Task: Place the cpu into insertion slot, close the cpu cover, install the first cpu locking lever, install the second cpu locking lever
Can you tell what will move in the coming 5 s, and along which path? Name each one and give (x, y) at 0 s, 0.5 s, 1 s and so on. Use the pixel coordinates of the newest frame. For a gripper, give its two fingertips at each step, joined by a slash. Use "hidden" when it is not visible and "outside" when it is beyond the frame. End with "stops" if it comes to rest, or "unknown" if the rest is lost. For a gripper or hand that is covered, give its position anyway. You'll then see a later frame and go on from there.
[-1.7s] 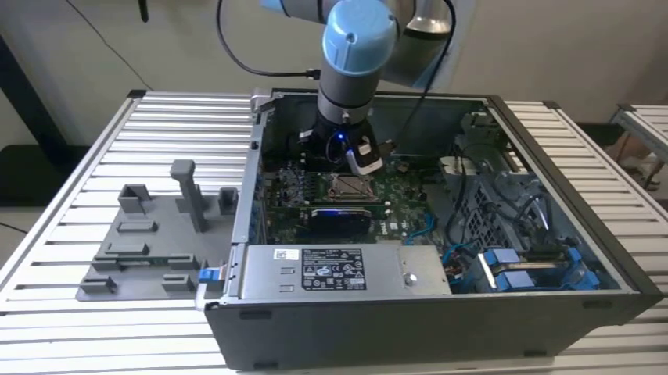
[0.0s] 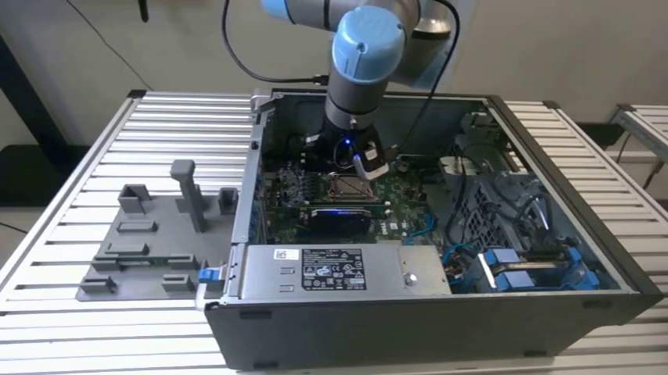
gripper: (336, 169)/(336, 169) (339, 169)/(339, 169) (343, 170)/(343, 170) (346, 170)/(346, 170) (348, 170)/(348, 170) (351, 170)/(350, 170) (353, 170)/(352, 170) stops

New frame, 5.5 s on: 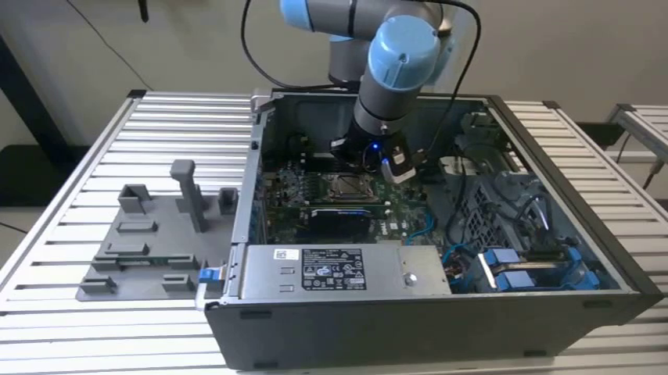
gripper: (357, 172)/(357, 172) (358, 172)/(357, 172) (358, 171)/(358, 171) (358, 168)/(358, 168) (359, 163)/(358, 163) (356, 164)/(356, 164) (354, 168)/(354, 168) (354, 167)/(354, 167) (354, 165)/(354, 165) (354, 160)/(354, 160) (354, 159)/(354, 159)

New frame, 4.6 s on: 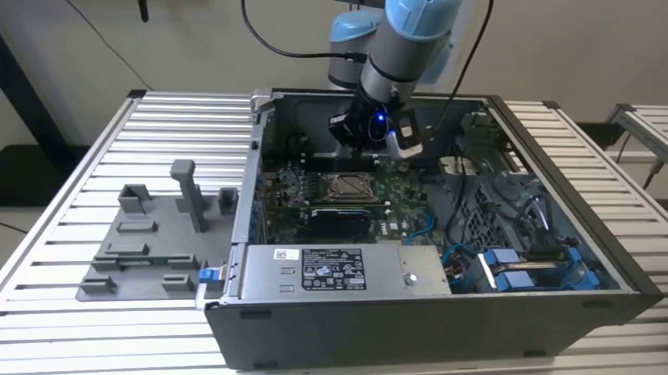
gripper: (354, 160)/(354, 160) (354, 159)/(354, 159) (353, 162)/(352, 162) (352, 163)/(351, 163) (351, 160)/(350, 160) (349, 157)/(349, 157) (345, 159)/(345, 159) (344, 162)/(344, 162) (344, 168)/(344, 168) stops

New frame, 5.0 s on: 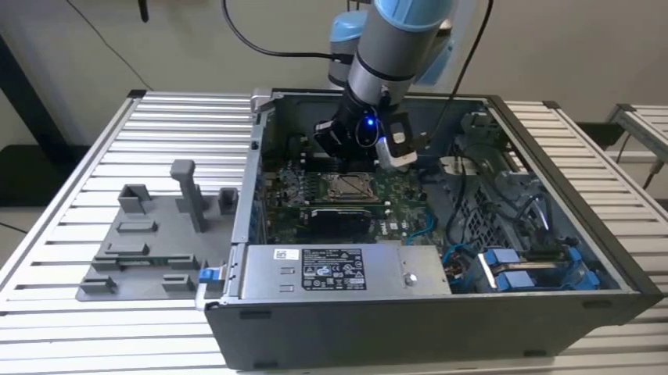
gripper: (343, 172)/(342, 172) (342, 173)/(342, 173) (342, 174)/(342, 174) (342, 175)/(341, 175) (341, 176)/(341, 176) (340, 176)/(340, 176) (339, 177)/(339, 177) (338, 179)/(338, 179) (337, 179)/(336, 179) (334, 179)/(334, 179) (331, 180)/(331, 180)

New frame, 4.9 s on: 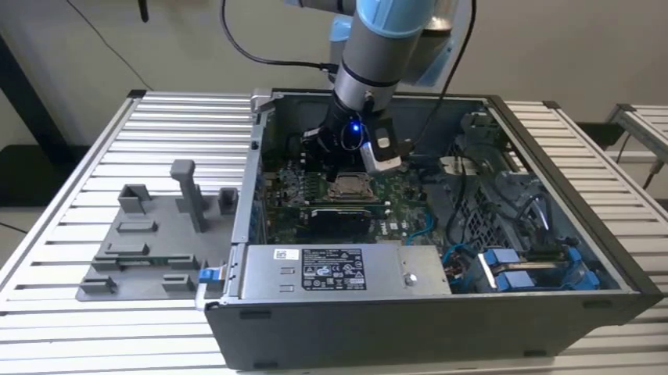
gripper: (332, 180)/(332, 180) (330, 181)/(330, 181) (330, 182)/(329, 182) (328, 184)/(328, 184) (327, 186)/(327, 186) (327, 188)/(327, 188) (327, 189)/(327, 189) stops

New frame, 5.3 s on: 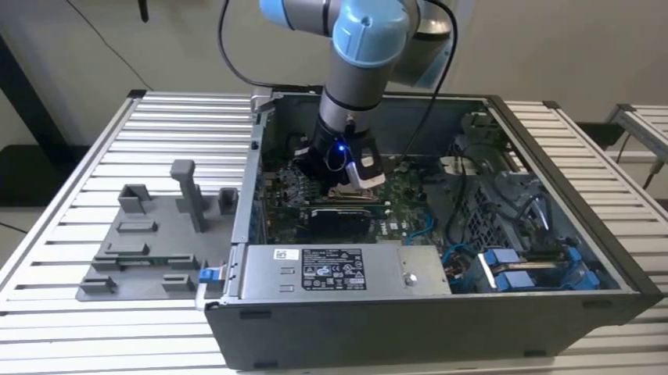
gripper: (325, 194)/(324, 194) (325, 195)/(325, 195) (325, 195)/(325, 195) (325, 196)/(325, 196) (325, 195)/(325, 195) (325, 186)/(325, 186) (326, 176)/(325, 176) (329, 174)/(329, 174) (332, 171)/(332, 171) (335, 173)/(334, 173) (343, 174)/(343, 174)

